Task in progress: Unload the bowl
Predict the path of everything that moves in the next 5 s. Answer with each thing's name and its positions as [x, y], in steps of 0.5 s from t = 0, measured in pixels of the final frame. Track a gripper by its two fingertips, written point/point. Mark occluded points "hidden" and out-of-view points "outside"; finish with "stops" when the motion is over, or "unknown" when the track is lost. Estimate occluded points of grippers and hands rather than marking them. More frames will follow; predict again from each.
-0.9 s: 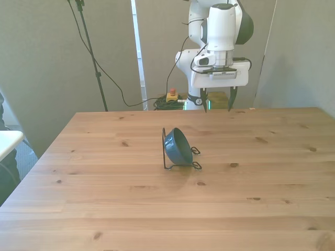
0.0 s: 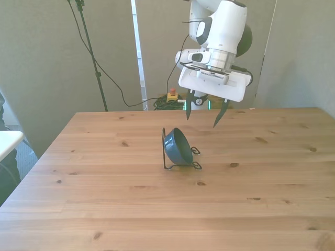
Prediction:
blue bowl: [178, 147] [178, 147] [178, 147] [178, 147] [178, 147] [178, 147] [180, 147] [211, 142] [260, 156] [276, 169] [268, 171]
gripper: [189, 118]/[213, 125] [174, 116]/[195, 129] [167, 122]/[187, 136] [166, 126]/[186, 140] [169, 128]/[185, 139] [170, 129]/[178, 135] [172, 131]/[173, 132] [184, 124]/[184, 124] [244, 150]/[244, 150] [252, 166]/[252, 166] [245, 169]/[245, 169]

